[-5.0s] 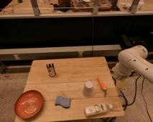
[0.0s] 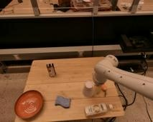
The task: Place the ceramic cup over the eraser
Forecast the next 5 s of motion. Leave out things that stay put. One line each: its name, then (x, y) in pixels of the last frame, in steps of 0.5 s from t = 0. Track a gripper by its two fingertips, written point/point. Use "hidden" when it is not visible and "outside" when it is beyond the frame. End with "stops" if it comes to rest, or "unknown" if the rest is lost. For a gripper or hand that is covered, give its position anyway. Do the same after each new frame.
robot's right gripper: (96, 92)/(93, 75) (95, 92)/(92, 75) (94, 92)/(91, 76) (93, 93)/(90, 76) (93, 93)/(90, 77) (92, 93)/(89, 77) (92, 93)/(89, 77) (92, 93)/(89, 77) (91, 91)/(89, 80) (91, 89)/(89, 81) (91, 86)/(90, 83)

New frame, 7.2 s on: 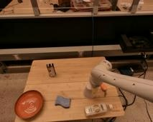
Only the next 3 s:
robot's right gripper: (92, 87)/(91, 84) (92, 88)/(90, 82) (92, 93)/(88, 78) (92, 93)/(89, 77) (92, 93)/(88, 78) (91, 94)/(87, 78) (90, 93)/(86, 81)

